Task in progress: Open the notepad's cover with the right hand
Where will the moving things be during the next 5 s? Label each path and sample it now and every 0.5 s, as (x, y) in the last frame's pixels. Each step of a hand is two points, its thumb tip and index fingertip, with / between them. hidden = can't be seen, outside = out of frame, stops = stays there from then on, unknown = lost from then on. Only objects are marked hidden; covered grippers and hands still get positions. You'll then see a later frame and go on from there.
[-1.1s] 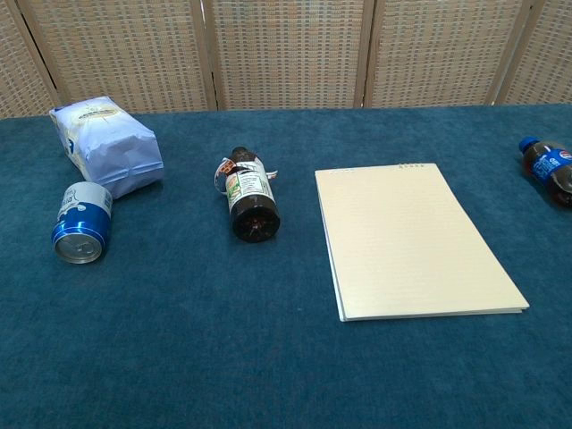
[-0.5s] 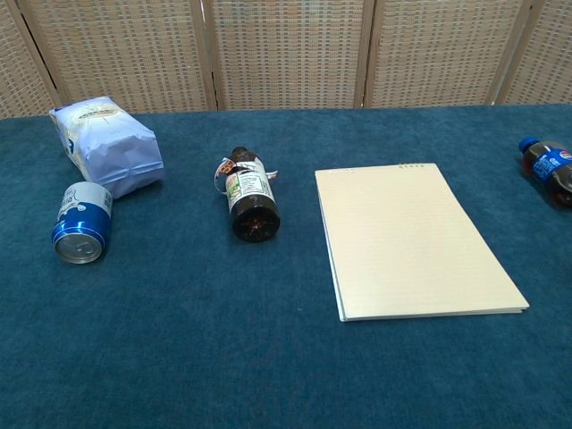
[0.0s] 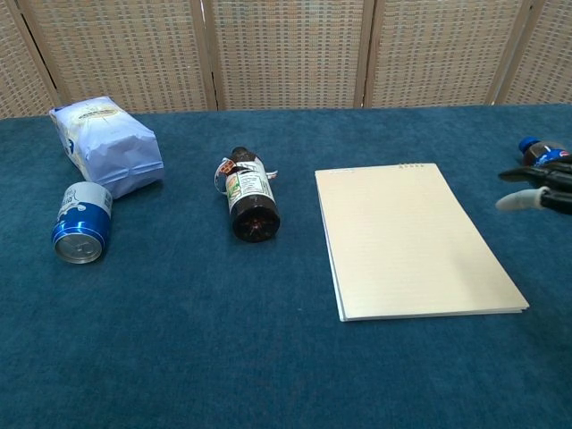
cream-covered spiral notepad: (414, 244) (414, 244) (414, 244) (410, 241) (401, 232) (389, 220) (382, 214) (388, 220) (404, 234) (444, 280) (478, 340)
right robot hand: (570, 288)/(497, 206) (498, 314)/(433, 243) (487, 319)/(423, 253) (475, 310)/(417, 251) (466, 293)/(422, 250) (447, 257)/(413, 223) (431, 233)/(405, 205) (435, 229)/(419, 213) (455, 236)/(440, 222) (519, 269)/(500, 253) (570, 331)/(570, 308)

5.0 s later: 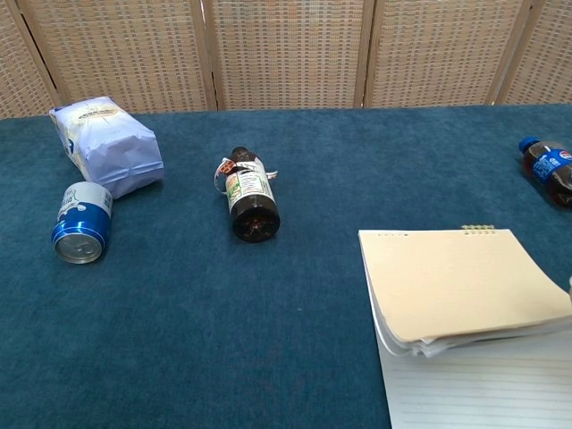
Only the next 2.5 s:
cream-covered spiral notepad: (478, 340) (482, 324) (480, 271) (472, 263) (433, 251) (401, 239)
right robot hand: (570, 331)/(570, 308) (570, 238)/(549, 195) (532, 139)/(534, 120) (529, 108)/(535, 96) (521, 121)/(527, 93) (516, 130)/(515, 78)

